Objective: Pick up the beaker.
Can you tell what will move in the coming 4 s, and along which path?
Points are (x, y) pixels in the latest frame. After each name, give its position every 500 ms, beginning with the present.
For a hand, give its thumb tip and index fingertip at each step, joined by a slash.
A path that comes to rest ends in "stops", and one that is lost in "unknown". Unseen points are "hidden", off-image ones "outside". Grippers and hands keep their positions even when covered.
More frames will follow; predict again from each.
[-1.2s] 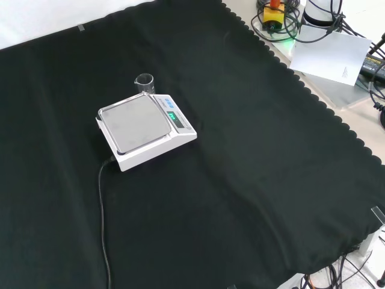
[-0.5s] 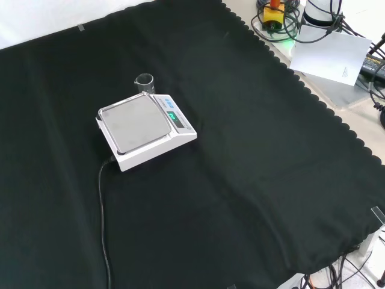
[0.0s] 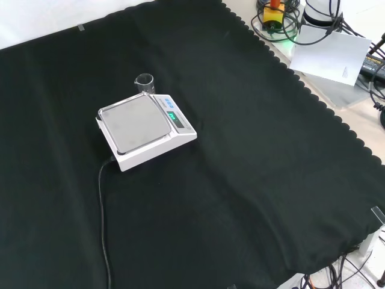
robot hand: outside (186, 7)/(143, 0) (174, 35)/(132, 26) (168, 56)/(128, 48) (165, 69)/(127, 63) (162, 81)/(126, 76) (166, 84)/(127, 81) (170, 90)/(126, 87) (165, 92)/(128, 91)

